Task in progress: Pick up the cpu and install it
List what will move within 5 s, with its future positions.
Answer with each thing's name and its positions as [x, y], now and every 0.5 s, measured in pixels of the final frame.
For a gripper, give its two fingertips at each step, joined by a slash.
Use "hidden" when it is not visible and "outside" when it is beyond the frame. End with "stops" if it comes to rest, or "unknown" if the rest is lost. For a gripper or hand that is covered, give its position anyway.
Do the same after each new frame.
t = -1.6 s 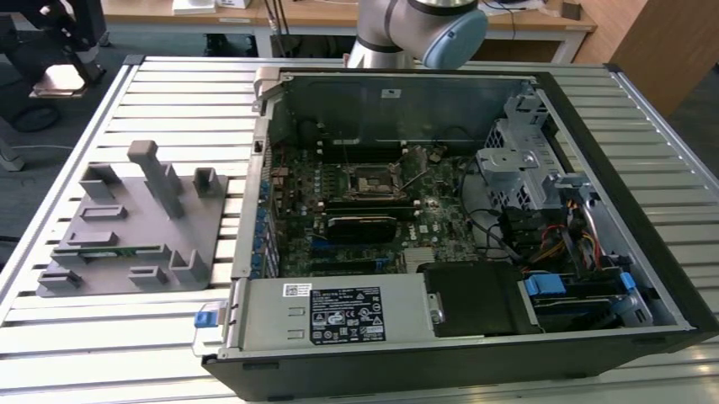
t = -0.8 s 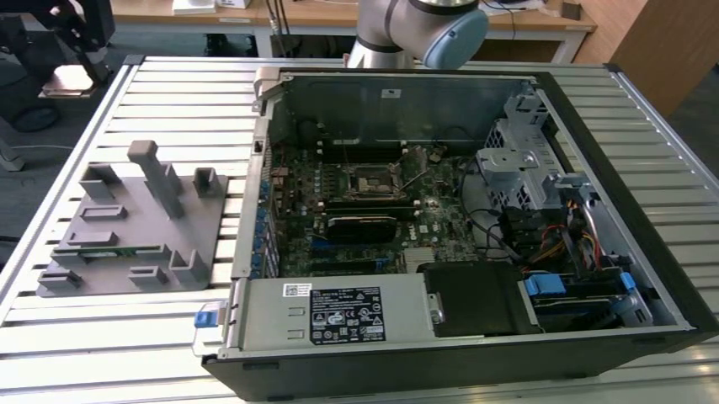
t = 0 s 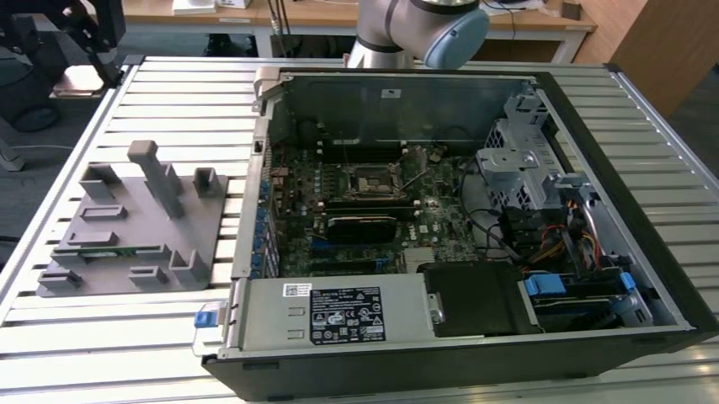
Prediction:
square silver CPU: [79, 81] [91, 82] [103, 82] [118, 83] [133, 83] [144, 83] [153, 84] [162, 85] [170, 85] [177, 86] [184, 86]
gripper: [117, 91]/[71, 92] [128, 92]/[83, 92] [140, 92]/[94, 92] [154, 93]/[109, 93] [167, 93]/[122, 94] [177, 94]/[133, 94] [186, 94]/[142, 95] [194, 95]/[150, 95] [201, 95]/[158, 96] [208, 96]/[165, 96] [215, 96]/[172, 97]

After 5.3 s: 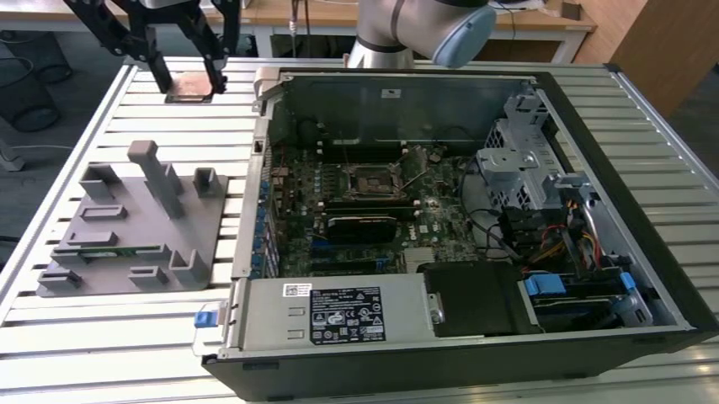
square silver CPU: [189, 86] [196, 87] [204, 88] [212, 88] [220, 88] [230, 88] [243, 89] [258, 89] [274, 90] [284, 90] [293, 90]
gripper: [219, 97]/[176, 97] [226, 97]/[183, 98] [234, 98]/[191, 98] [241, 98]/[198, 98] [248, 98]/[205, 99] [258, 99]/[216, 99] [272, 99]/[230, 100] [283, 100]/[241, 100] [297, 101]/[256, 101] [307, 101]/[265, 102] [315, 101]/[274, 102]

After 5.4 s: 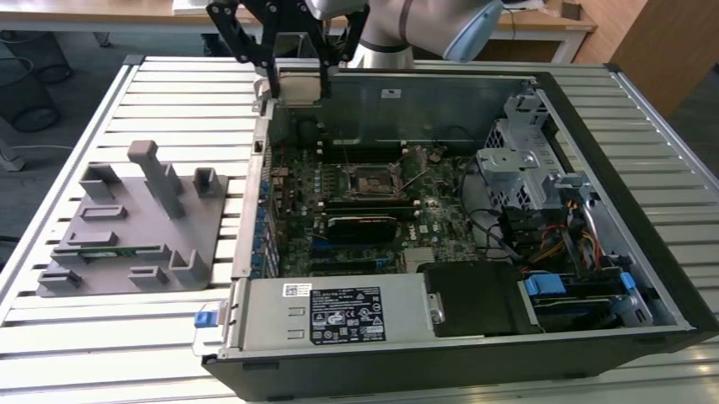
square silver CPU: [300, 90] [312, 90] [322, 90] [329, 90] [336, 90] [342, 90] [343, 91] stops
gripper: [322, 101]/[281, 101] [334, 100]/[293, 101] [345, 100]/[305, 101] [353, 100]/[312, 101] [358, 100]/[318, 101] [361, 100]/[321, 101] [364, 101]/[324, 101] [364, 101]/[324, 101] [364, 103]/[325, 102] stops

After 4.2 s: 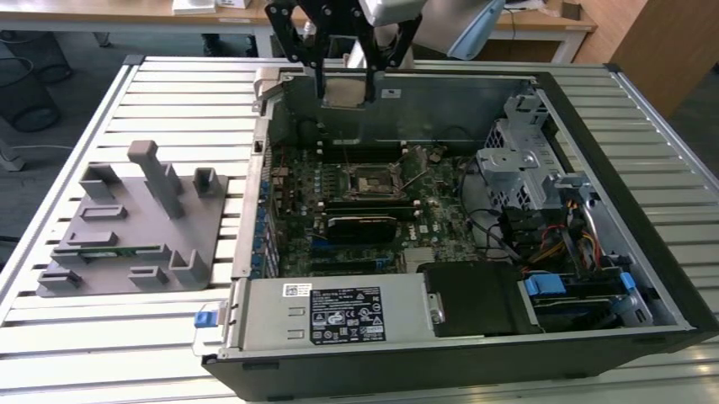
gripper: [365, 104]/[325, 102] [365, 107]/[325, 102] [364, 110]/[326, 103] [364, 112]/[326, 103] [364, 113]/[327, 103] [363, 114]/[328, 103] stops

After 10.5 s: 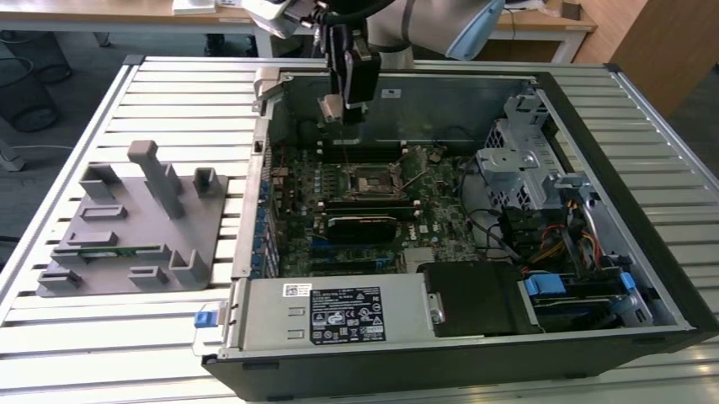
square silver CPU: [343, 107] [347, 105] [351, 104] [354, 104] [356, 105] [357, 106] [358, 107] [361, 108] [365, 108] [370, 108] [373, 108]
gripper: [350, 128]/[340, 105] [353, 126]/[343, 103] [358, 124]/[347, 102] [359, 125]/[350, 103] [358, 127]/[351, 105] [357, 129]/[352, 106] [358, 129]/[354, 107] [363, 129]/[359, 107] [370, 130]/[365, 108] stops

